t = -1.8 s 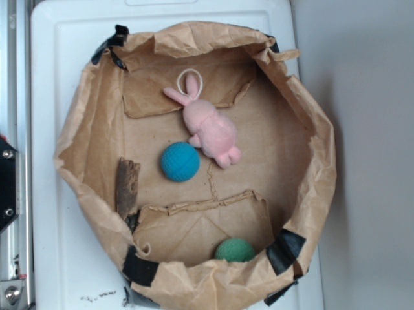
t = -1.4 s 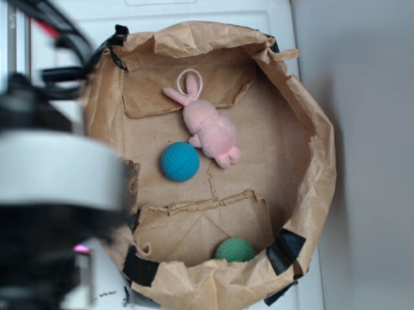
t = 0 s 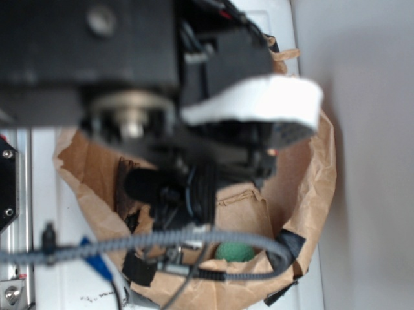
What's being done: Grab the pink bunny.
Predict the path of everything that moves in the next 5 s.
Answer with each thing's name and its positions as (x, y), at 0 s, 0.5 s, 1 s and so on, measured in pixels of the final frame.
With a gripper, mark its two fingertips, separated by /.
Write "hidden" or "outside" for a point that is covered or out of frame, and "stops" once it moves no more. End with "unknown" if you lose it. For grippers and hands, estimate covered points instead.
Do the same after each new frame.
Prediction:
black robot gripper: (191, 197)/(210, 132) (186, 183)/(205, 123) (181, 169)/(200, 114) (176, 155)/(195, 105) (175, 155)/(193, 107) (176, 158)/(193, 111) (182, 159)/(197, 112) (209, 162)/(224, 117) (229, 162)/(243, 118) (236, 158)/(250, 114) (235, 156)/(247, 112)

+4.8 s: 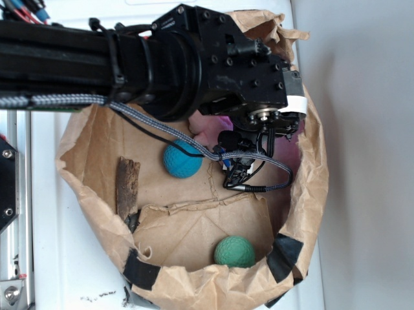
black robot gripper: (235, 158)/(247, 115) (233, 152)/(246, 107) (245, 141)/(257, 94) (255, 149)/(265, 103) (257, 150)/(267, 105) (233, 144)/(248, 98) (215, 141)/(232, 96) (213, 140)/(229, 98) (214, 144)/(227, 103) (205, 135)/(222, 92) (210, 123)/(228, 74)

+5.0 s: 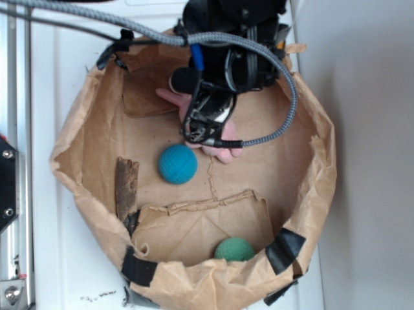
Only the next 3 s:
pink plush bunny: (206, 125) (206, 125) (206, 125) (209, 127) (217, 127) (206, 111) (224, 87)
blue ball: (177, 164) (177, 164) (177, 164) (186, 167) (194, 166) (186, 156) (191, 138)
black robot gripper: (210, 123)/(228, 74) (201, 131)/(220, 87) (199, 138)/(217, 97) (211, 148)/(226, 110) (221, 149)/(231, 116) (213, 129)/(223, 101) (235, 105)/(245, 77)

